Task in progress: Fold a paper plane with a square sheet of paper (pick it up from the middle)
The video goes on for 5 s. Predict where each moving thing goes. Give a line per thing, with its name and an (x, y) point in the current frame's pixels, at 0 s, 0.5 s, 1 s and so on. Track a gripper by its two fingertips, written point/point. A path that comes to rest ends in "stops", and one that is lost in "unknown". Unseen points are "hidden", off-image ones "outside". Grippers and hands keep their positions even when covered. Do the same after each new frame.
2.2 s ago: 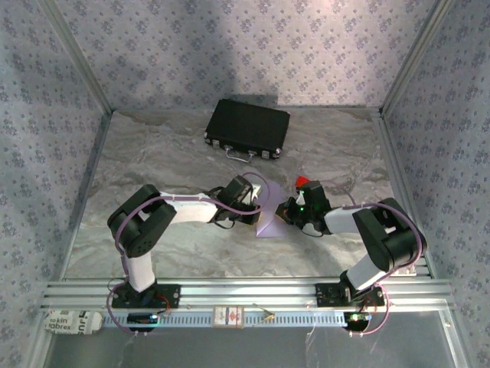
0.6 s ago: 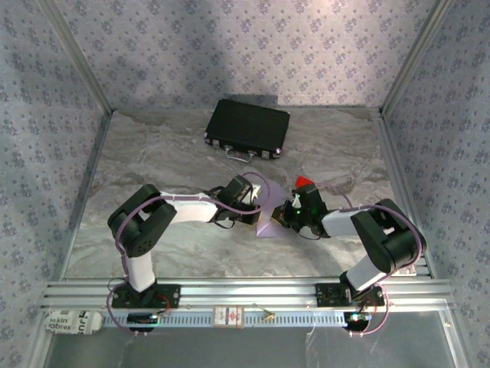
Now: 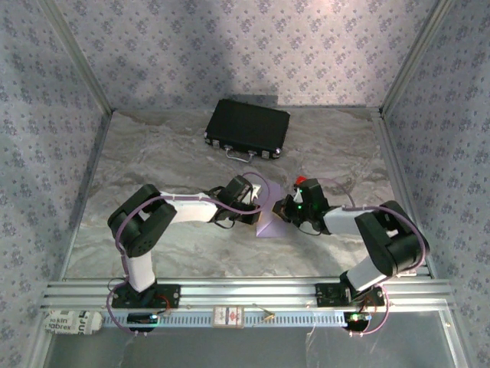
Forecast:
robot's left gripper: (258, 216)/(258, 216) (258, 216)/(258, 216) (258, 217)/(258, 217) (258, 217)/(258, 217) (258, 217)/(258, 217) (255, 211)/(261, 212) (270, 218)/(271, 218) (270, 228)/(271, 228) (269, 230)/(270, 230) (265, 233)/(266, 233) (260, 237)/(261, 237)

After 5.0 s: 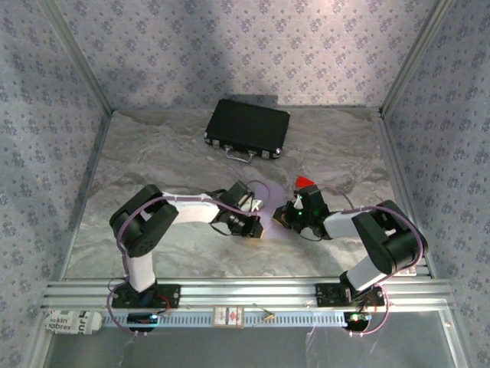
robot's left gripper: (260, 237)/(261, 237) (258, 233)/(259, 234) (266, 228)/(267, 228) (266, 229)/(266, 229) (266, 229)/(266, 229) (266, 229)/(266, 229) (266, 229)/(266, 229) (264, 227)/(266, 227) (269, 225)/(271, 224) (267, 227)/(268, 227) (265, 228)/(266, 228)
robot's right gripper: (273, 217)/(273, 217) (274, 216)/(274, 216) (274, 216)/(274, 216) (271, 217)/(271, 217) (275, 216)/(276, 216) (285, 209)/(286, 209) (279, 214)/(279, 214) (278, 213)/(278, 213) (278, 213)/(278, 213) (276, 210)/(276, 210) (270, 216)/(270, 217)

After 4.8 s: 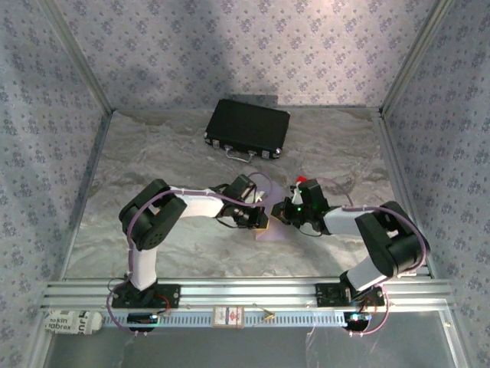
robot's left gripper: (266, 228)/(267, 227) (264, 228)/(265, 228) (264, 228)/(265, 227) (260, 230)/(262, 230) (255, 235)/(257, 235) (258, 228)/(259, 228) (257, 233)/(257, 233) stops
robot's right gripper: (270, 213)/(271, 213) (269, 216)/(270, 216) (270, 216)/(270, 216) (270, 216)/(270, 216) (270, 216)/(270, 216) (270, 215)/(270, 215) (272, 216)/(272, 216) (262, 226)/(263, 226) (265, 222)/(265, 222) (274, 216)/(274, 216) (281, 211)/(281, 211)

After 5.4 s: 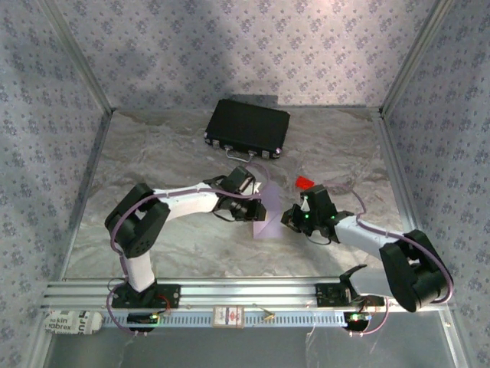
robot's left gripper: (262, 220)/(264, 219) (256, 222)/(258, 222) (256, 224)/(257, 224) (257, 223)/(258, 224) (257, 223)/(258, 224) (257, 224)/(258, 224) (257, 224)/(258, 224) (257, 223)/(258, 224) (257, 223)/(258, 223) (256, 223)/(259, 223) (251, 221)/(259, 221)
robot's right gripper: (281, 221)/(282, 221) (279, 224)/(283, 227) (277, 227)/(285, 232) (275, 227)/(283, 232) (270, 220)/(278, 226) (273, 210)/(280, 215) (273, 209)/(279, 215) (273, 211)/(279, 216) (275, 208)/(279, 211) (276, 209)/(278, 211) (278, 206)/(278, 207)

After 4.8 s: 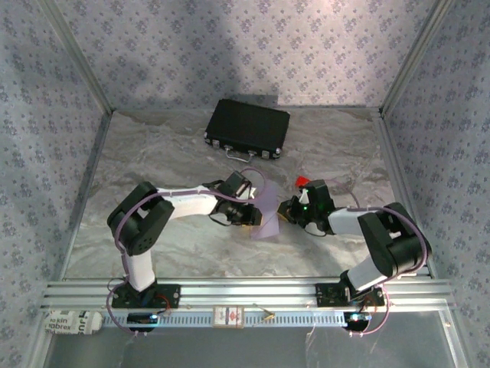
folded lilac paper: (265, 210) (271, 208) (276, 206) (280, 205) (264, 209) (252, 212) (250, 213) (252, 213) (261, 212) stops
robot's left gripper: (253, 223)/(260, 223) (250, 215)/(258, 215) (236, 207)/(244, 206) (217, 204)/(225, 201) (191, 201)/(200, 197) (179, 202)/(188, 197) (191, 205)/(199, 200) (217, 210)/(224, 205) (236, 210)/(244, 207) (243, 217)/(249, 214) (245, 218)/(250, 216)
robot's right gripper: (277, 210)/(278, 211) (279, 207)/(279, 207) (281, 199)/(282, 199) (284, 195)/(284, 195) (260, 198)/(261, 198) (241, 205)/(244, 204) (251, 204)/(255, 205) (255, 213)/(257, 214) (267, 215)/(269, 215) stops

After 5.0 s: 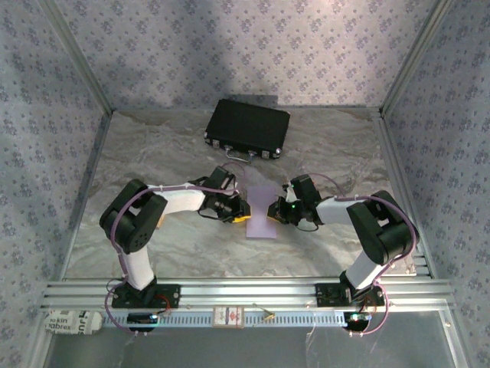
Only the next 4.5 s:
robot's right gripper: (267, 214)/(269, 215) (267, 215)/(269, 215) (267, 215)/(269, 215) (267, 215)/(269, 215) (267, 214)/(269, 215) (267, 213)/(270, 215) (268, 207)/(280, 212) (261, 210)/(276, 207) (251, 230)/(262, 218) (241, 243)/(250, 229)

